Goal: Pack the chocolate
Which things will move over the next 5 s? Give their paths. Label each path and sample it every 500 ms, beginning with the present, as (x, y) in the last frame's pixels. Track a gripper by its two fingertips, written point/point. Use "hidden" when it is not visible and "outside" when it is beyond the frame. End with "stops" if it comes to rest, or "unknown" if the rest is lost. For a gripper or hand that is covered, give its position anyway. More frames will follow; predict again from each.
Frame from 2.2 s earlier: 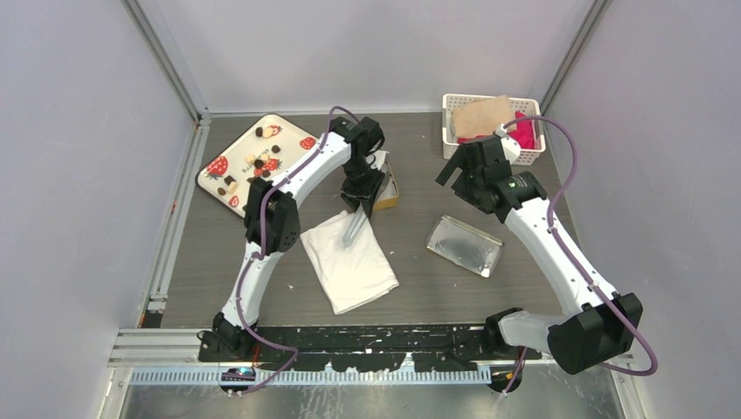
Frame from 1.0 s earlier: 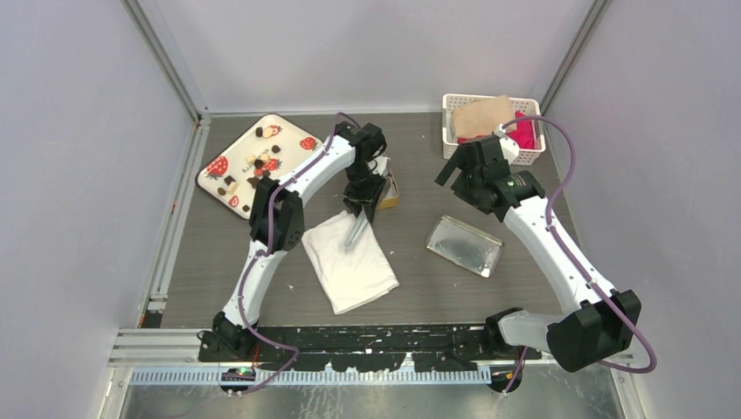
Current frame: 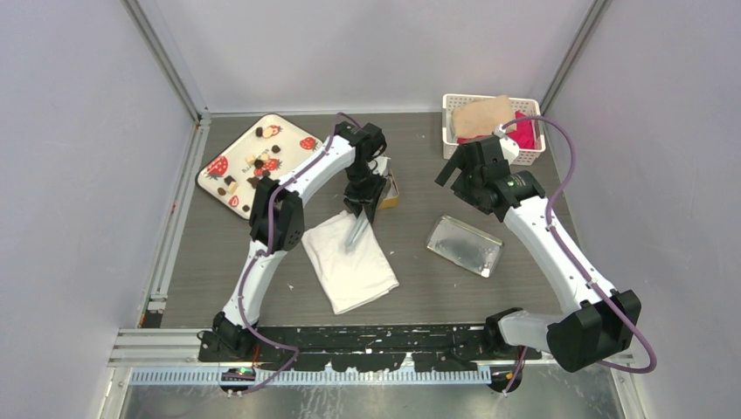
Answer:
metal tongs: (364, 218) (364, 218) (364, 218) (364, 211) (331, 199) (294, 216) (296, 219) stops
yellow bear-print lid with silver underside: (464, 245) (464, 245) (464, 245) (464, 245) (464, 245) (464, 245) (464, 245) (464, 245) (462, 244) (457, 236) (441, 226)
robot's left gripper: (362, 220)/(372, 222) (362, 219)/(372, 222) (362, 220)/(372, 222) (363, 210)/(371, 212) (330, 197)/(338, 199) (290, 214)/(298, 218) (292, 219)/(299, 222) (281, 205)/(308, 218) (282, 177)/(314, 187) (282, 176)/(316, 179) (335, 181)/(363, 179)
robot's right gripper: (442, 180)/(472, 199) (442, 180)/(472, 199) (442, 180)/(472, 199) (442, 180)/(472, 199) (442, 180)/(472, 199) (442, 179)/(471, 198) (444, 197)/(474, 214) (435, 220)/(463, 235) (424, 225)/(440, 232) (429, 227)/(429, 227) (413, 210)/(413, 210)

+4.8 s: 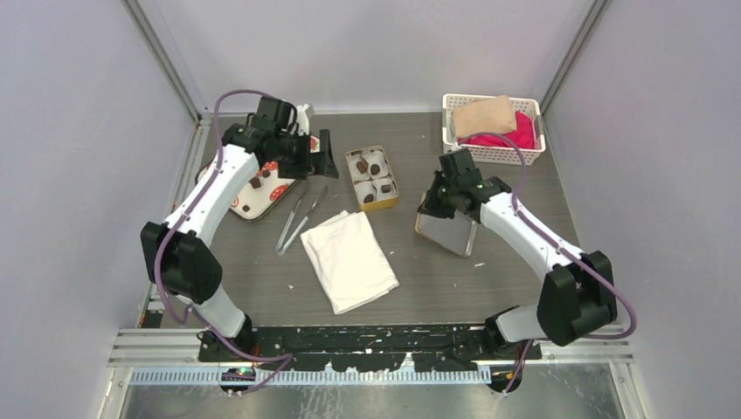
yellow bear-print lid with silver underside: (447, 226) (429, 226) (420, 224) (425, 225) (424, 226) (410, 211) (406, 199) (406, 186) (405, 180) (401, 176) (390, 169)
robot's left gripper: (308, 177)/(338, 175) (370, 196)/(396, 192) (394, 204)/(409, 198) (402, 206)/(404, 205) (399, 205)/(401, 205) (374, 186)/(375, 186) (369, 184)/(370, 183) (370, 169)/(370, 169) (369, 167)/(369, 166) (365, 167)/(365, 164) (344, 159)/(345, 151)
robot's right gripper: (420, 210)/(420, 211) (404, 215)/(404, 215) (398, 218)/(398, 218) (396, 218)/(398, 219) (409, 193)/(432, 200) (438, 186)/(455, 201) (422, 188)/(428, 201) (418, 194)/(419, 198) (418, 183)/(419, 188) (418, 181)/(418, 183) (415, 178)/(418, 179)

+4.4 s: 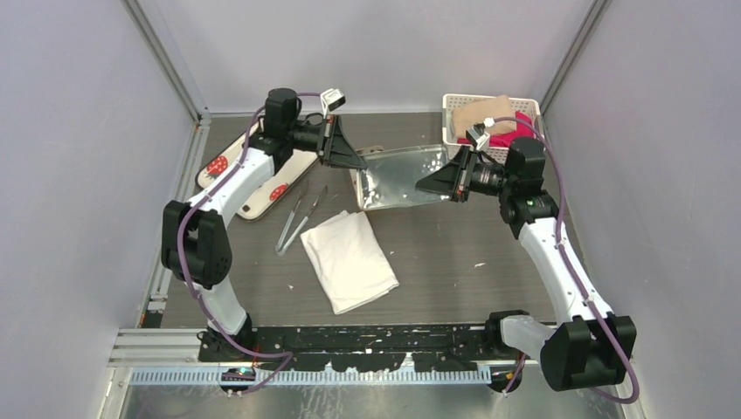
yellow bear-print lid with silver underside: (403, 177) (392, 170) (380, 163) (373, 156) (374, 151) (369, 154) (367, 155) (369, 152) (371, 139) stops
robot's left gripper: (365, 166)/(365, 165) (351, 163)/(352, 156) (314, 164)/(321, 150) (328, 165)/(335, 146) (343, 159)/(351, 138) (360, 165)/(366, 148) (363, 158)/(364, 156) (366, 151)/(366, 148) (368, 139)/(368, 137) (367, 134)/(368, 131) (366, 142)/(366, 139)
robot's right gripper: (418, 183)/(418, 185) (417, 178)/(419, 179) (404, 164)/(408, 161) (395, 157)/(397, 153) (383, 153)/(384, 150) (372, 154)/(374, 151) (377, 162)/(379, 158) (383, 173)/(398, 148) (403, 180)/(437, 160) (420, 124)/(431, 144) (382, 123)/(384, 144)

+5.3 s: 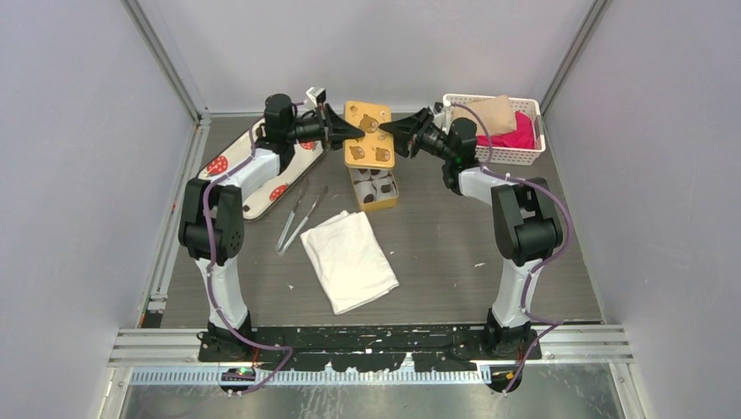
yellow bear-print lid with silver underside: (369, 134) (368, 133) (372, 136) (376, 140) (378, 142) (369, 166) (366, 158) (365, 162) (368, 168) stops
robot's left gripper: (365, 136)/(365, 134) (364, 136)/(364, 134) (355, 149)/(359, 134) (347, 165)/(355, 146) (324, 164)/(336, 143) (330, 176)/(345, 157) (332, 186)/(347, 168) (340, 187)/(353, 171) (343, 190)/(355, 175) (349, 193)/(361, 179) (352, 194)/(363, 184)
robot's right gripper: (380, 126)/(379, 136) (376, 129)/(376, 133) (380, 132)/(379, 136) (382, 133)/(382, 136) (382, 133)/(384, 136) (370, 158)/(371, 160) (366, 149)/(367, 151) (366, 153)/(367, 156) (371, 160)/(372, 163) (372, 161)/(373, 164) (375, 167)/(377, 171)

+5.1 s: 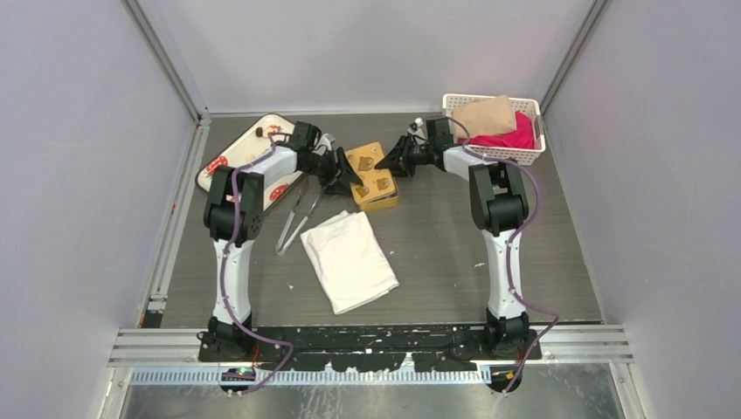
robot's right gripper: (375, 168)/(378, 173) (378, 165)/(387, 175) (388, 167)/(401, 176) (387, 166)/(400, 175) (388, 170)/(403, 179) (390, 177)/(405, 185) (392, 176)/(409, 182) (387, 188)/(387, 188) (386, 187)/(386, 187) (382, 196)/(383, 196) (380, 185)/(380, 185)

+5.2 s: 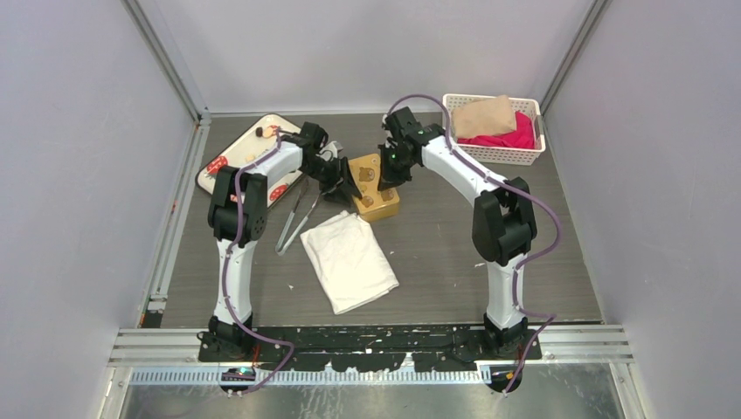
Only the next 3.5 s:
robot's left gripper: (352, 204)/(361, 198) (350, 208)/(360, 202) (350, 207)/(360, 201) (350, 198)/(361, 191) (344, 186)/(356, 179) (338, 189)/(350, 182) (334, 178)/(347, 171) (303, 143)/(324, 138)
robot's right gripper: (379, 189)/(379, 189) (379, 198)/(380, 198) (387, 197)/(387, 197) (380, 155)/(381, 155) (373, 157)/(374, 157) (386, 159)/(386, 159) (386, 188)/(386, 188) (424, 104)/(463, 112)

